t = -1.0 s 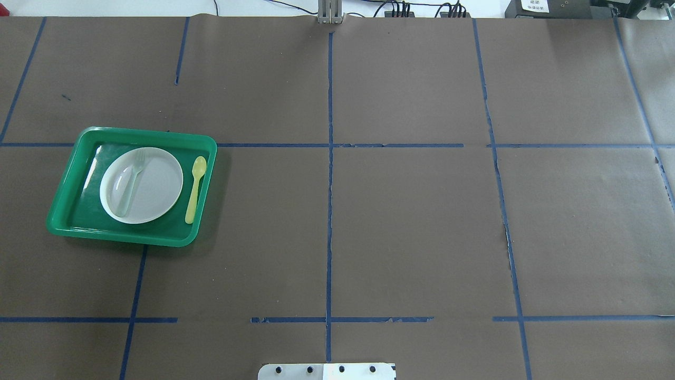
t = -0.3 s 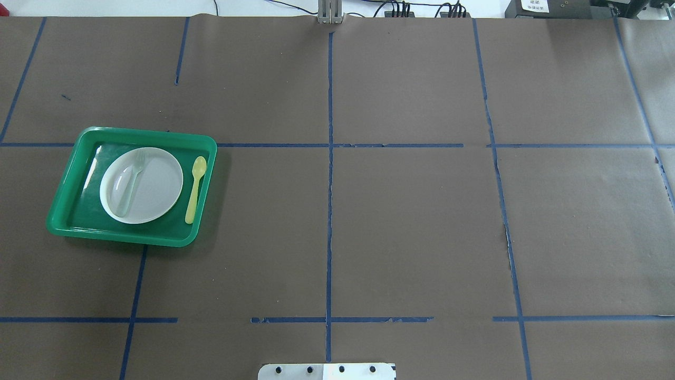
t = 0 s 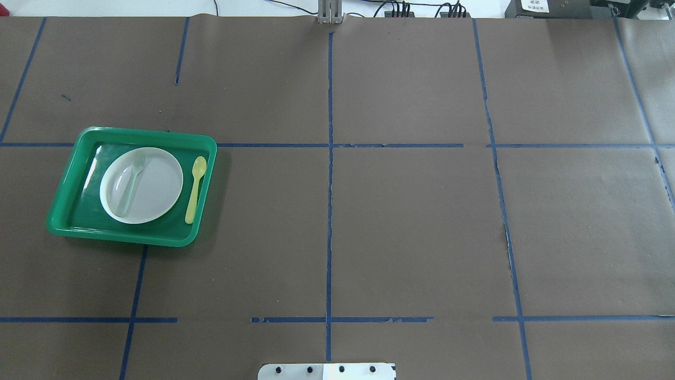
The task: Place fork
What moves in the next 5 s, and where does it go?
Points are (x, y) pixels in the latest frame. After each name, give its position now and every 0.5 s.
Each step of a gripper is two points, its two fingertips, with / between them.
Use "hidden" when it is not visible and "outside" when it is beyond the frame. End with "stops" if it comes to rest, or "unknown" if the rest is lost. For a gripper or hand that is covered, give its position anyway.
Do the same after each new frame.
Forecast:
robot's left gripper: outside outside outside/(4, 139) (44, 155)/(85, 160) (94, 179)/(132, 184) (113, 185)/(141, 190) (113, 189)/(137, 193) (119, 191)/(134, 193) (121, 192)/(132, 193) (123, 192)/(130, 193) (128, 197)/(132, 198)

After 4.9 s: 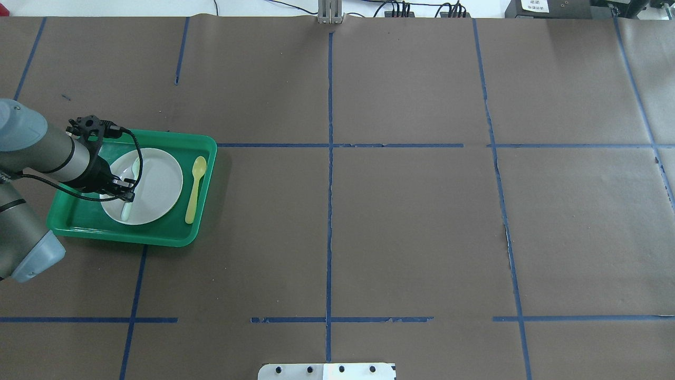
pale green plastic fork: (132, 189) (122, 179) (109, 177) (96, 176) (94, 177) (101, 179) stops
robot's left gripper: (128, 197)/(132, 197) (120, 192)/(124, 192) (92, 178)/(96, 178) (81, 186)/(85, 186) (83, 185)/(88, 185) (63, 178)/(96, 179) outside/(35, 158) outside outside outside outside

